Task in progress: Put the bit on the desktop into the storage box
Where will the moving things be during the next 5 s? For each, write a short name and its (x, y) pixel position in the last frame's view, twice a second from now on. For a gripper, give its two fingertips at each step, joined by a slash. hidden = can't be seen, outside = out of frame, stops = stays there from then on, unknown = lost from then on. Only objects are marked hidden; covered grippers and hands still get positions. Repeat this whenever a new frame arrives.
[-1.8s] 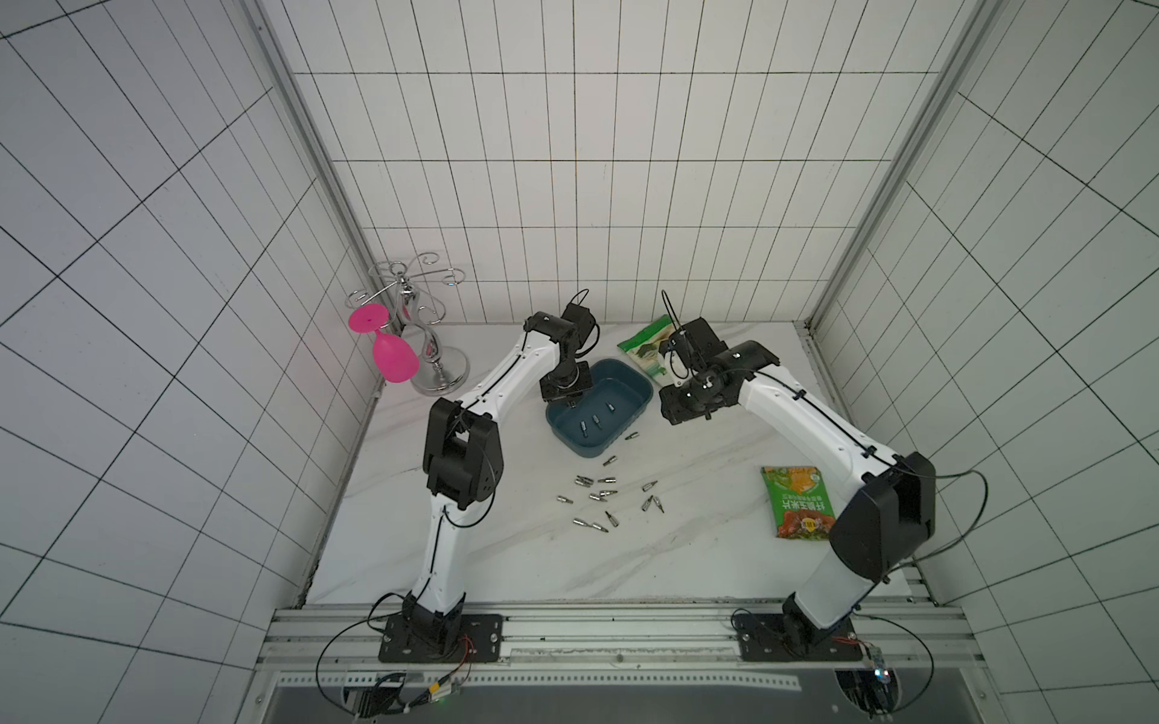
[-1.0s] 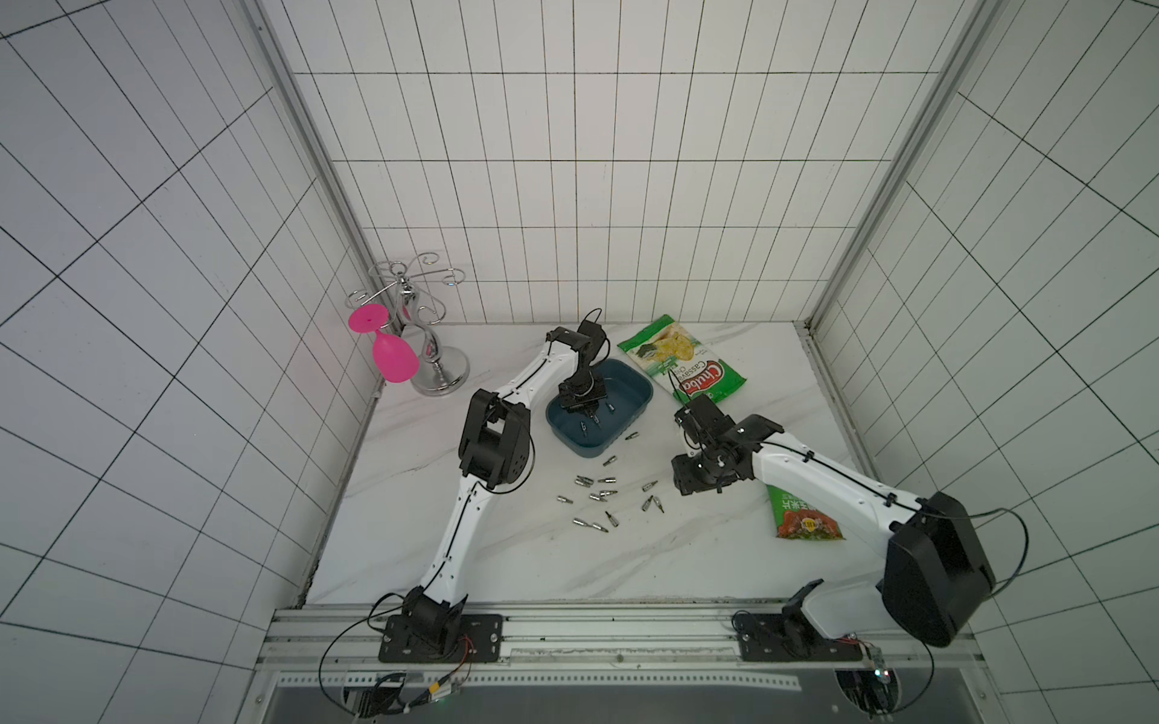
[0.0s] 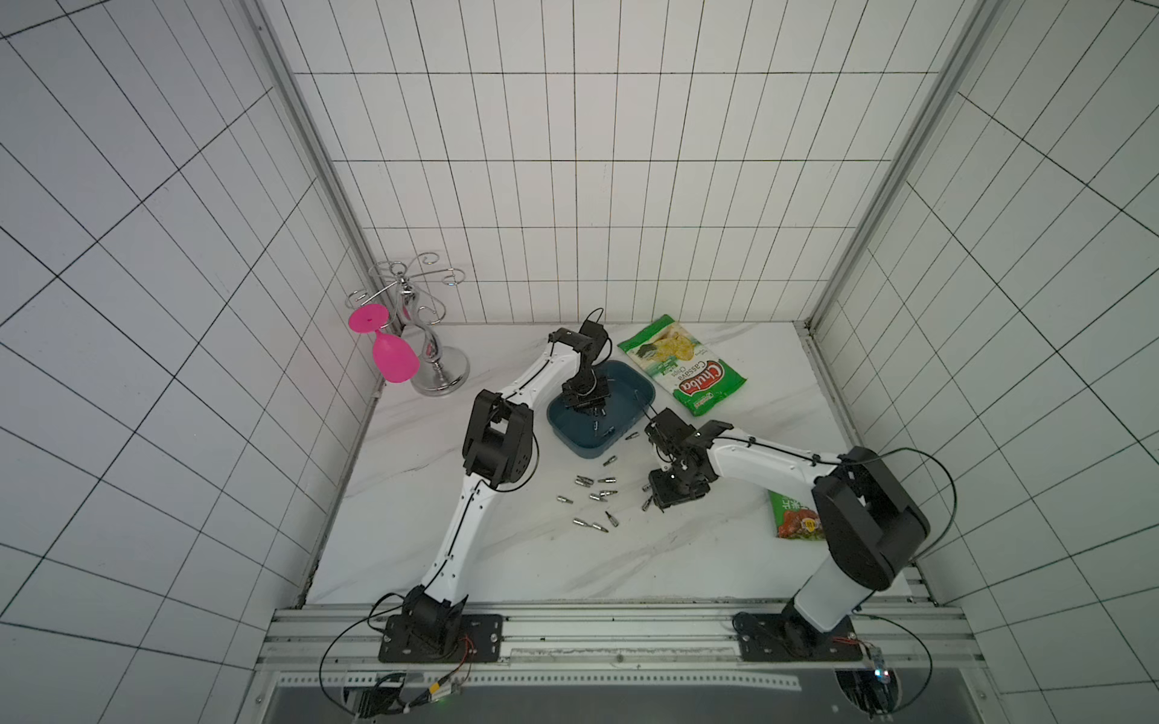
silver metal bit: (659, 503) (659, 504) (661, 507) (656, 476) hidden hidden hidden hidden hidden (614, 405) (614, 405)
robot's left gripper: (593, 413)/(602, 410) (584, 398)/(594, 395) (558, 410)/(571, 406) (539, 465)/(555, 460) (540, 477)/(558, 471) (537, 487)/(555, 480) (541, 496)/(559, 489) (546, 500)/(564, 494) (550, 506)/(568, 500) (556, 507)/(567, 504) (561, 505)/(564, 504)
robot's right gripper: (655, 503)/(675, 498) (652, 502)/(666, 498) (656, 504)/(660, 503) (652, 469)/(657, 467) (616, 403)/(620, 401) (614, 390)/(618, 388) (615, 402)/(619, 400) (616, 399)/(620, 398) (615, 399)/(622, 396) (614, 401)/(628, 395) (627, 386)/(644, 379)

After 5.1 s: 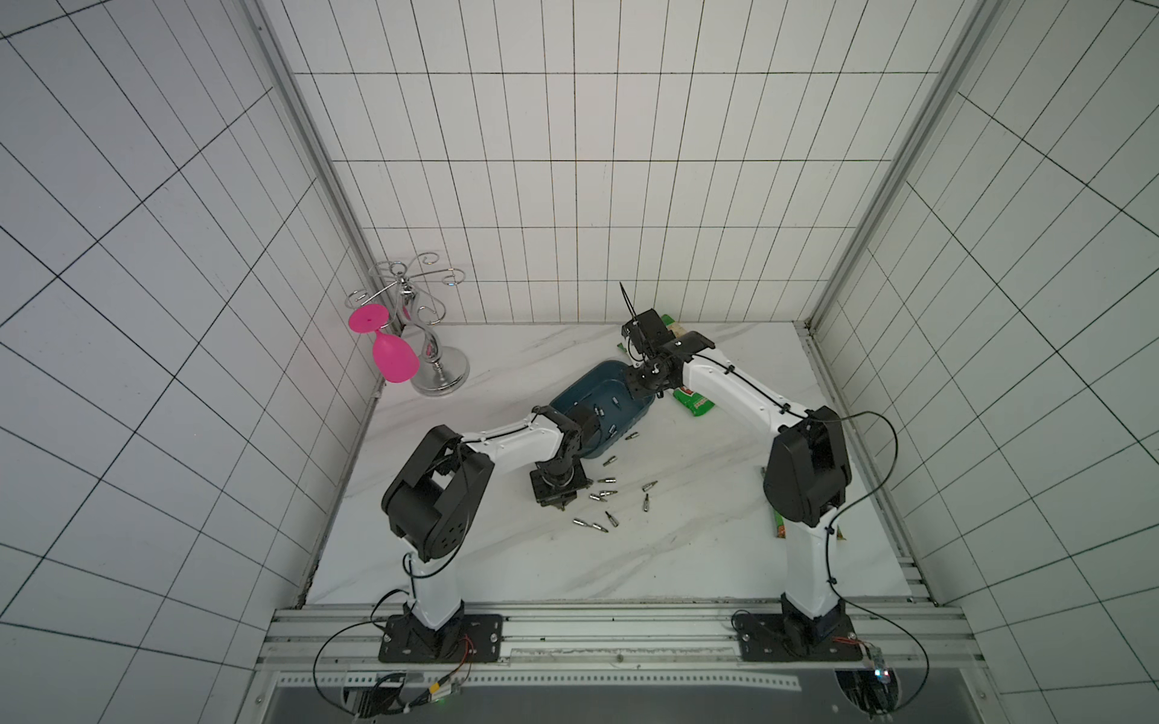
silver metal bit: (561, 507) (565, 475) (576, 427) (581, 424) (579, 420) (580, 420) (583, 418) (583, 416) (583, 416) (583, 416) hidden
robot's left gripper: (561, 505)/(564, 504) (563, 467)/(566, 466) (574, 425)/(577, 425) (582, 423)/(585, 422) (583, 420)/(586, 420) (583, 422)/(586, 422) (578, 424)/(588, 421) (578, 411)/(590, 408) (551, 418)/(564, 414) (539, 460)/(553, 455) (550, 486)/(564, 480)
robot's right gripper: (631, 387)/(649, 381) (653, 426)/(677, 421) (659, 461)/(684, 458) (655, 484)/(680, 483) (643, 492)/(667, 491) (635, 496)/(657, 494) (640, 507)/(657, 505) (644, 509)/(649, 508) (654, 495)/(659, 494) (643, 405)/(648, 405) (615, 393)/(619, 392)

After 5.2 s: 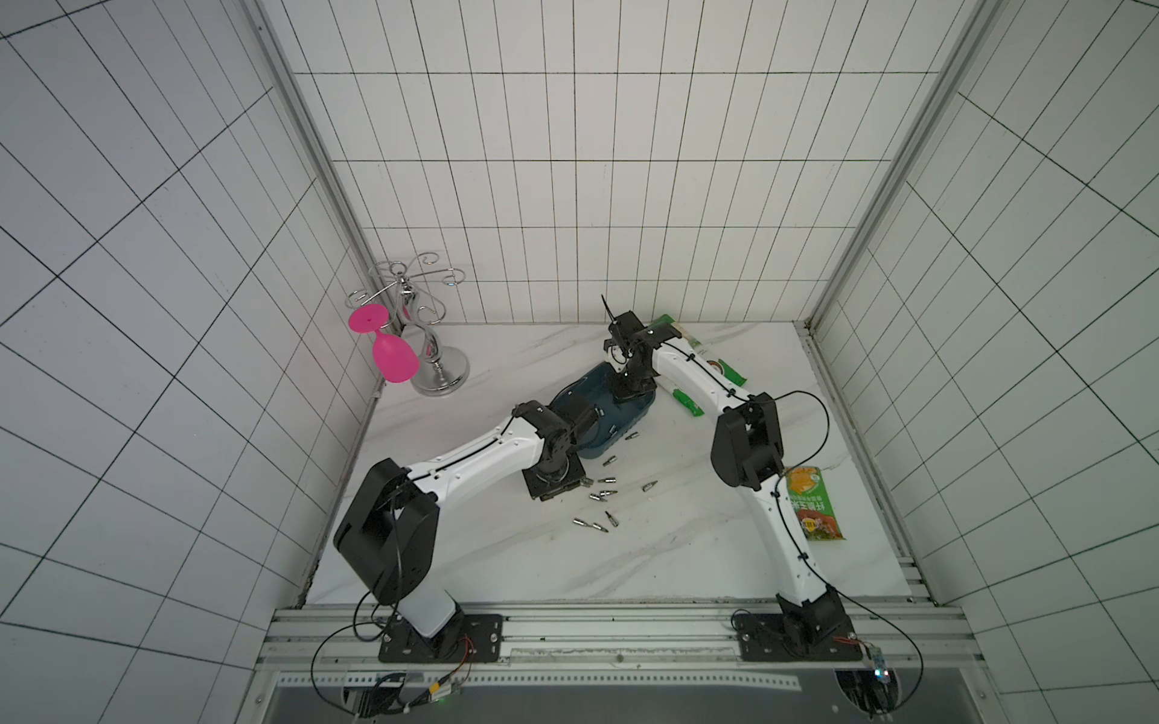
silver metal bit: (581, 523) (581, 523) (581, 523) (581, 523) (581, 526) (581, 522) (570, 459) (581, 431) (587, 425) stops
robot's left gripper: (552, 494)/(566, 488) (562, 511)/(576, 505) (567, 519)/(581, 514) (568, 524)/(582, 519) (573, 527)/(585, 523) (579, 525)/(582, 524) (568, 455)/(571, 454) (586, 418)/(590, 417) stops
robot's right gripper: (616, 401)/(620, 400) (614, 412)/(618, 411) (612, 411)/(621, 409) (611, 409)/(620, 406) (612, 406)/(621, 404) (612, 383)/(625, 380) (656, 400)/(681, 396) (674, 442)/(699, 442) (665, 465)/(689, 467) (653, 471)/(675, 473) (647, 479)/(668, 481)

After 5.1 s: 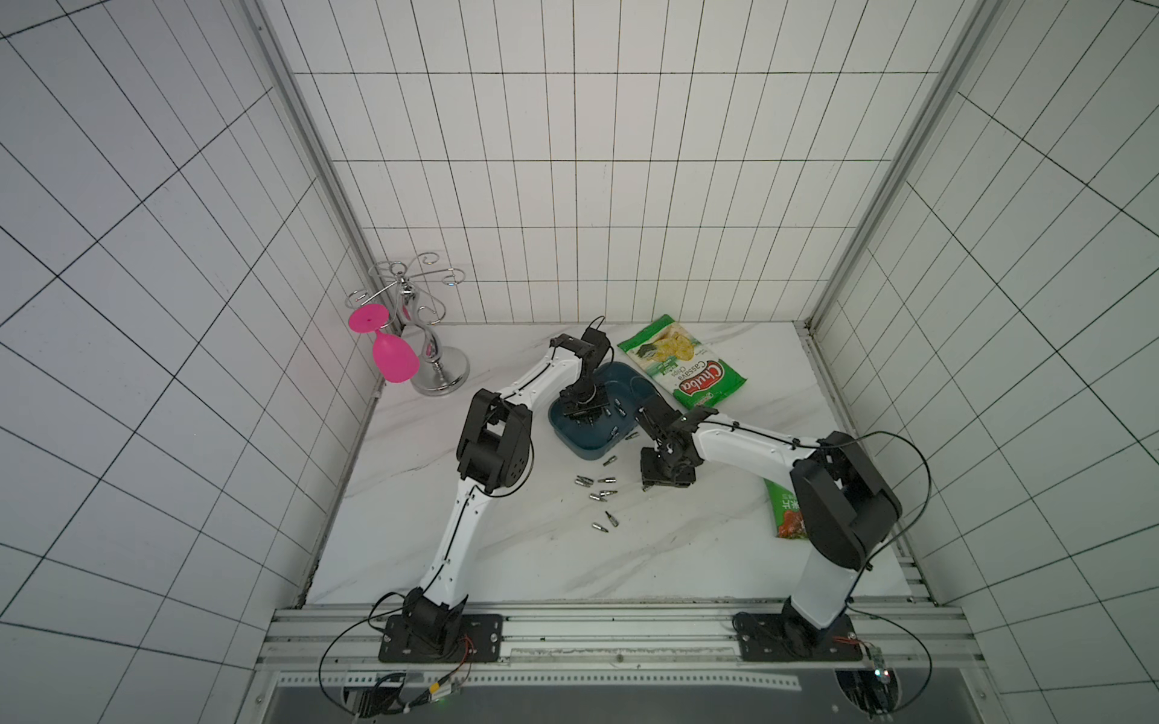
robot's left gripper: (591, 421)/(596, 420) (589, 417)/(596, 415) (586, 400)/(594, 397) (570, 420)/(578, 417) (560, 455)/(569, 453) (562, 481)/(573, 479) (571, 501)/(583, 498) (584, 514)/(597, 511) (588, 521)/(602, 518) stops
robot's right gripper: (646, 481)/(667, 482) (642, 482)/(663, 483) (642, 489)/(659, 489) (644, 491)/(652, 492) (648, 478)/(654, 478) (640, 393)/(645, 393) (615, 396)/(619, 396) (617, 410)/(621, 409) stops

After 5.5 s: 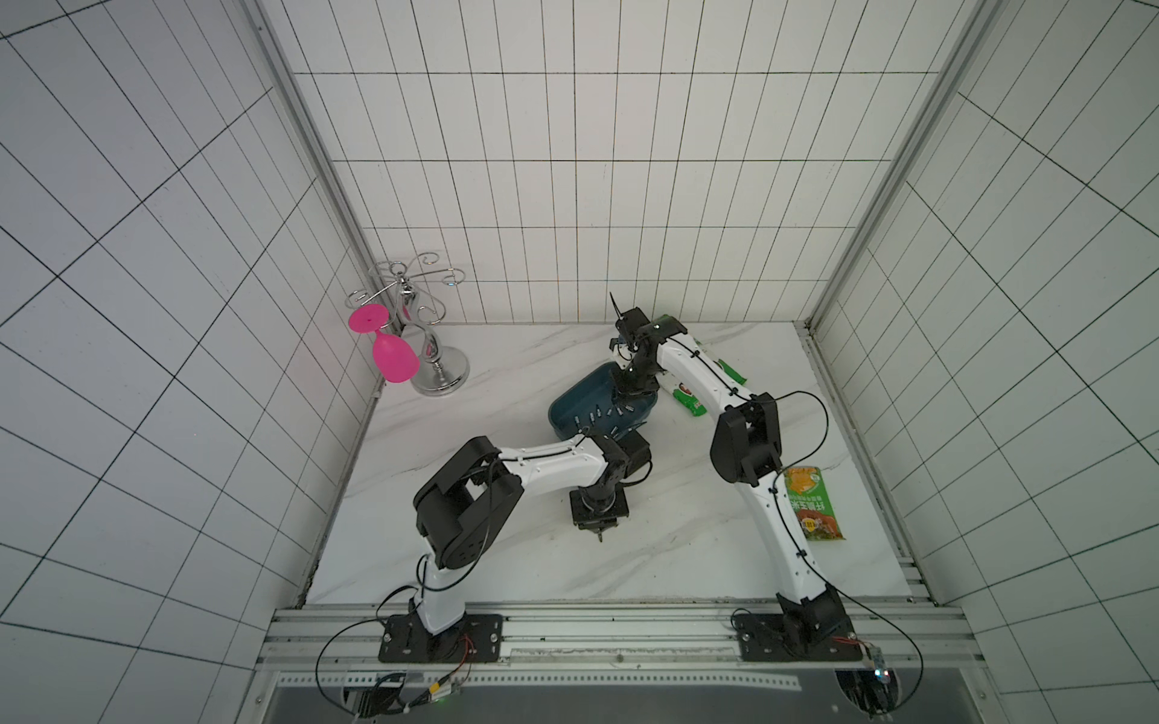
silver metal bit: (599, 532) (601, 529) (601, 495) (590, 443) (581, 420) stops
robot's left gripper: (597, 530)/(602, 529) (599, 528)/(603, 527) (602, 494)/(606, 494) (585, 418)/(589, 417) (584, 419)/(587, 418) (580, 419)/(583, 418) (584, 418)/(587, 418) (585, 420)/(588, 419) (581, 422)/(591, 419) (574, 405)/(585, 402) (548, 412)/(560, 407)
robot's right gripper: (615, 401)/(626, 399) (624, 387)/(636, 385) (659, 389)/(673, 388) (680, 436)/(697, 436) (645, 477)/(664, 470) (625, 493)/(645, 482) (613, 500)/(633, 488) (606, 515)/(624, 501) (608, 530)/(622, 517) (609, 526)/(614, 520) (617, 510)/(621, 507)

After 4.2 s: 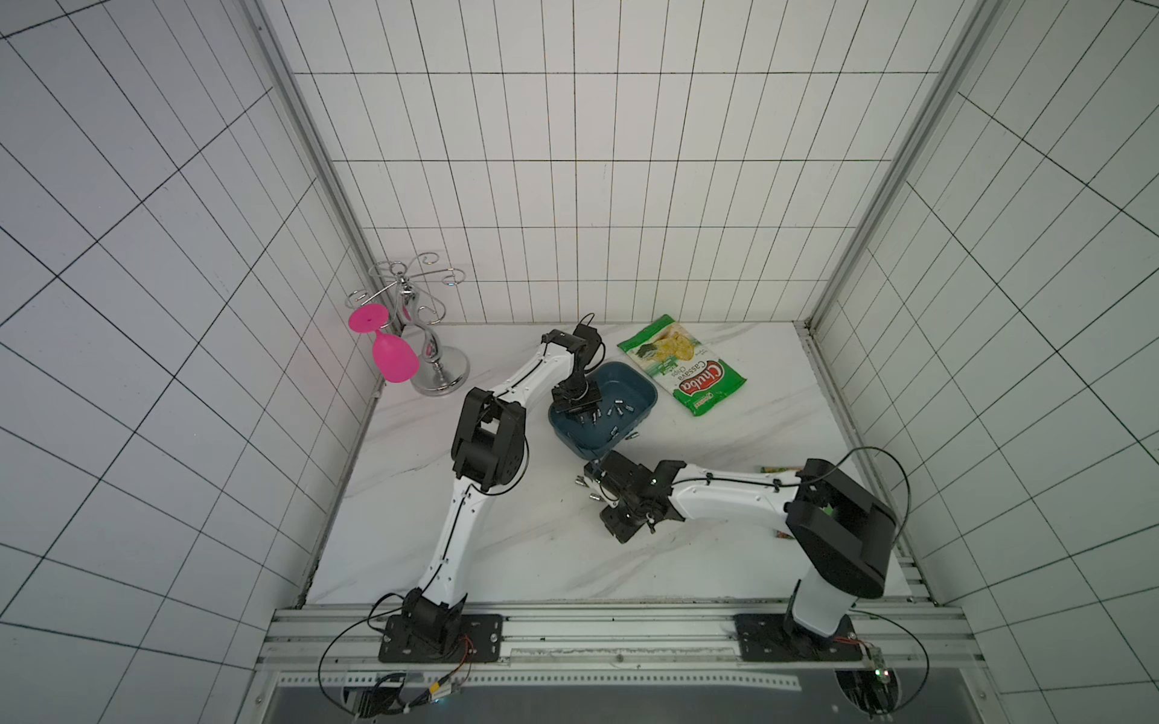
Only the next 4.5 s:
robot's left gripper: (581, 419)/(591, 416) (565, 395)/(576, 391) (537, 435)/(549, 430) (547, 465)/(559, 460) (561, 487)/(574, 481) (579, 496)/(592, 491) stops
robot's right gripper: (608, 529)/(620, 517) (610, 526)/(613, 523) (618, 469)/(621, 466) (615, 420)/(618, 418) (599, 412)/(602, 411) (604, 427)/(607, 425) stops

